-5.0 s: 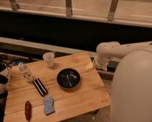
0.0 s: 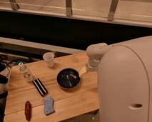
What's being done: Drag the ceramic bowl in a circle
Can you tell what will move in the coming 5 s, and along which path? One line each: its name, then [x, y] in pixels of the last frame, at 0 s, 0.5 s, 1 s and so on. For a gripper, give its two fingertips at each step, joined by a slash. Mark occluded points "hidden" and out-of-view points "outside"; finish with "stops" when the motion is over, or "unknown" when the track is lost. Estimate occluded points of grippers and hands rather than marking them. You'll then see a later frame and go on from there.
robot's right gripper: [81, 77]/[98, 73] [80, 77]/[96, 73] [77, 80]/[89, 75] [75, 81]/[88, 76] [74, 83]/[87, 77] [76, 83]/[89, 78] [71, 83]/[84, 76] [71, 79]/[83, 73] [74, 81]/[79, 78] [76, 80]/[77, 79] [69, 84]/[72, 81]

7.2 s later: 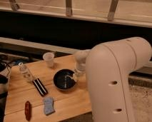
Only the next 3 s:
black ceramic bowl: [65, 80] [65, 88] [64, 88] [64, 87] [65, 86] [65, 86] [66, 85]
robot's right gripper: [75, 82]/[79, 80] [75, 81]/[76, 80] [70, 81]/[77, 76] [64, 80]/[75, 71] [65, 81]/[75, 71] [68, 83]/[78, 74] [69, 84]/[79, 77]

